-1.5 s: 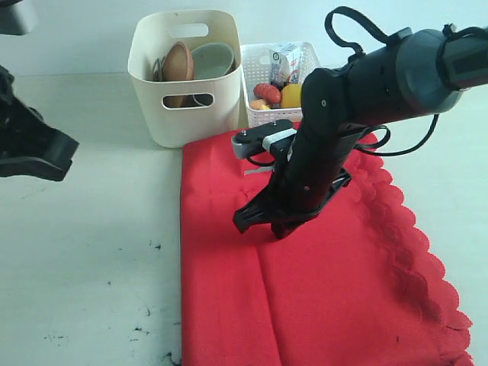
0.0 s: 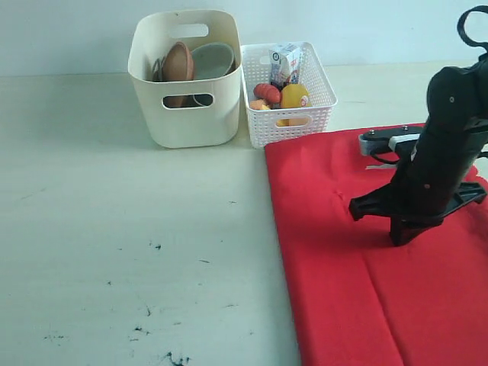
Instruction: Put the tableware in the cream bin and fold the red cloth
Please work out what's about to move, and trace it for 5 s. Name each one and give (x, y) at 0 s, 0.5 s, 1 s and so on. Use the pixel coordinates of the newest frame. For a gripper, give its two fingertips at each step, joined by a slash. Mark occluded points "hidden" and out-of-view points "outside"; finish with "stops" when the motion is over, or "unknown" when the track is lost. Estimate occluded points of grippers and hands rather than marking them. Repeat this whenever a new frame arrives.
red scalloped cloth: (398, 253) (413, 237) (427, 221) (422, 181) (412, 135) (411, 124) stops
right gripper: (394, 243)/(399, 246) (421, 223)/(425, 225) (447, 202)/(451, 205) (429, 165)/(433, 168) (399, 123)/(403, 126) (394, 113)/(397, 116) (411, 93)/(414, 97) (453, 16)/(458, 19) outside outside outside

